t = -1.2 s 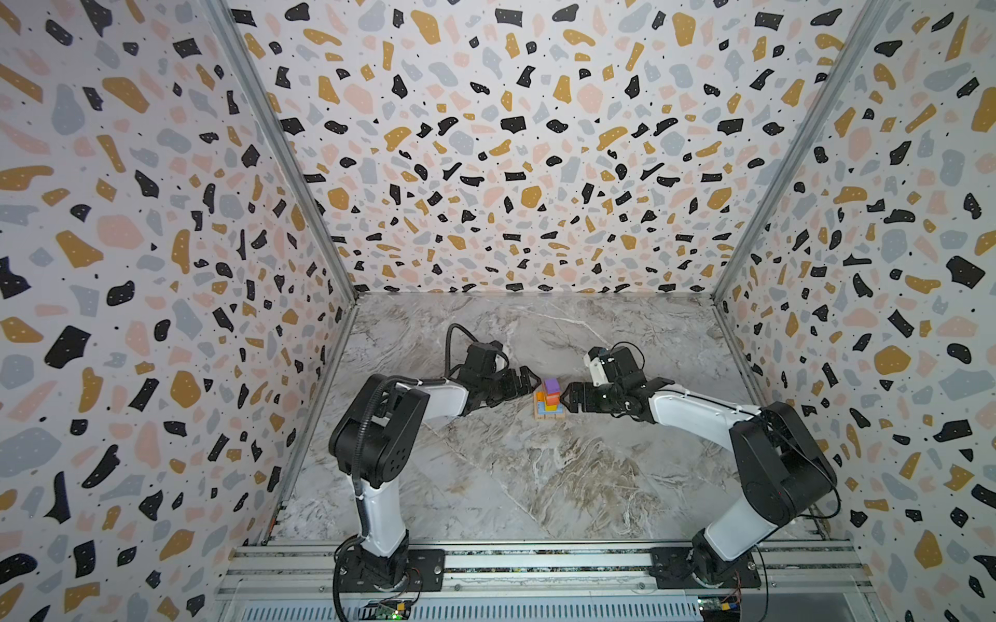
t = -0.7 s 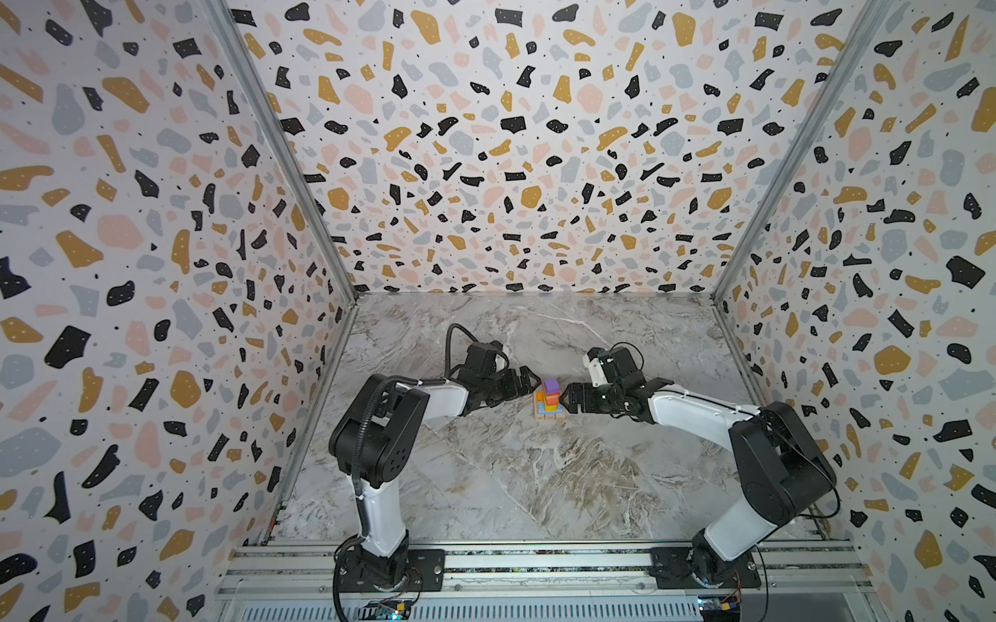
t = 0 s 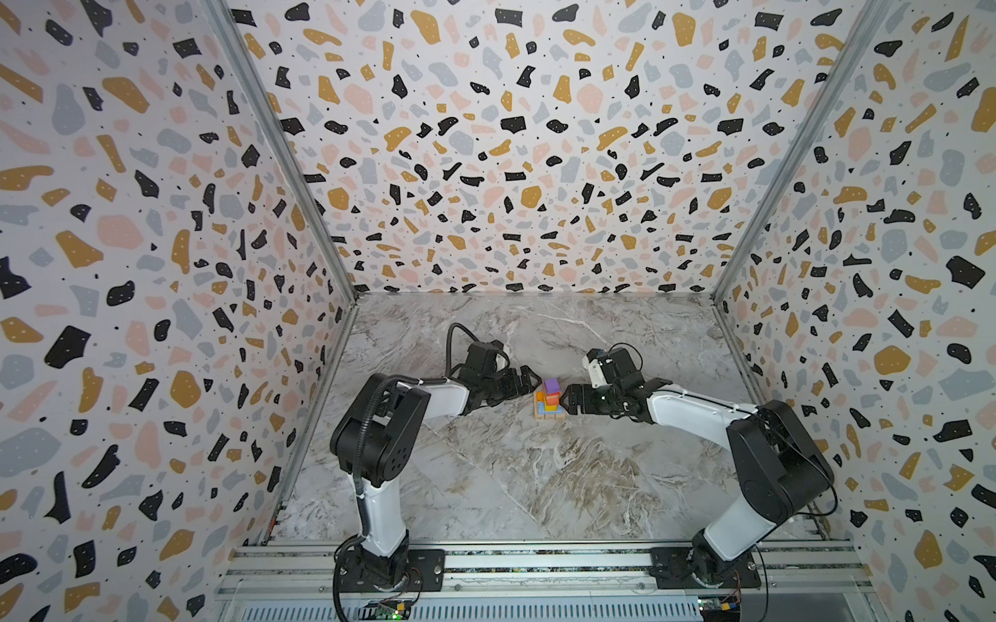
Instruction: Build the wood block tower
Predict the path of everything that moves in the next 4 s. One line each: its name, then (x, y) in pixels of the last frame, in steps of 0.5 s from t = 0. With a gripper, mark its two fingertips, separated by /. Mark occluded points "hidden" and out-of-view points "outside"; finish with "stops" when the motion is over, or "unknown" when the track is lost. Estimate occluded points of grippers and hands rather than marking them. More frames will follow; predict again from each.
robot's left gripper: (512, 389)/(538, 381) (512, 389)/(539, 381) (512, 389)/(538, 381) (490, 386)/(518, 377) (436, 338)/(472, 331) (382, 361)/(422, 355) (374, 382)/(415, 377) (370, 393)/(410, 385) (369, 390)/(409, 381)
robot's right gripper: (560, 402)/(589, 403) (559, 403)/(588, 403) (560, 404)/(589, 405) (576, 390)/(609, 391) (622, 359)/(661, 361) (653, 371)/(695, 374) (659, 384)/(702, 387) (655, 388)/(696, 390) (659, 380)/(699, 384)

